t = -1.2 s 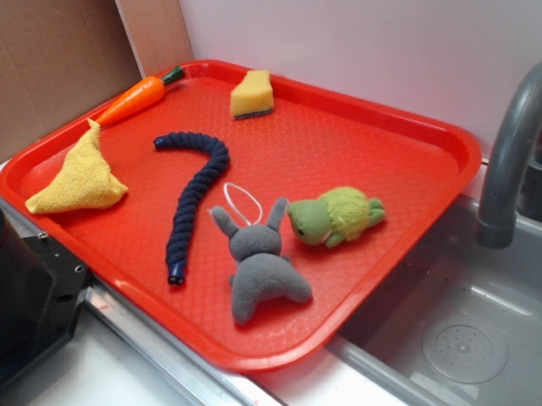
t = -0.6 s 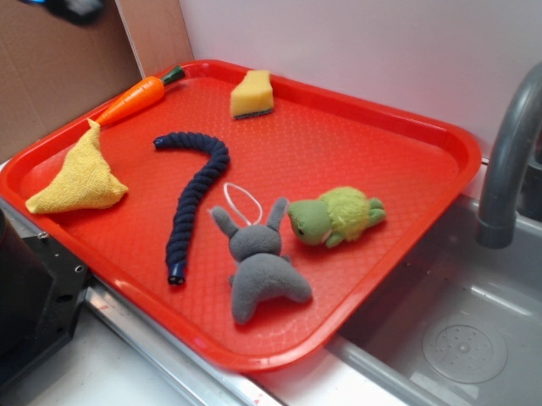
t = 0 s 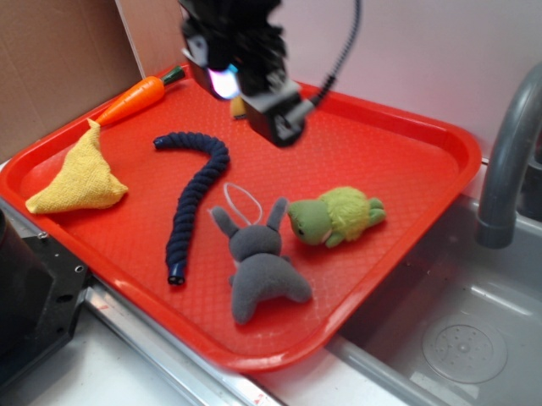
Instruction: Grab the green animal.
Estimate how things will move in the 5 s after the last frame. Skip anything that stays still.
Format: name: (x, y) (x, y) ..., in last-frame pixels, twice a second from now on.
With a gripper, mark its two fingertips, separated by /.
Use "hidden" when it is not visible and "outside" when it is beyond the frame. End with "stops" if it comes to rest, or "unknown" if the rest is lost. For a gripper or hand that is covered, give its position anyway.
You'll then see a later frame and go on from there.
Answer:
green plush animal: (335, 217) (335, 217) (335, 217) (335, 217) (335, 217) (292, 159) (248, 102) (203, 45) (157, 8) (125, 3) (114, 8)
robot's right gripper: (235, 101)/(281, 135) (290, 178)/(327, 217) (292, 177)/(329, 217) (312, 168)/(350, 209) (320, 178)/(350, 221) (341, 201)/(371, 244) (318, 178)/(337, 205) (195, 55)/(224, 77) (147, 12)/(182, 26) (122, 6)/(156, 15) (107, 17)/(143, 27)

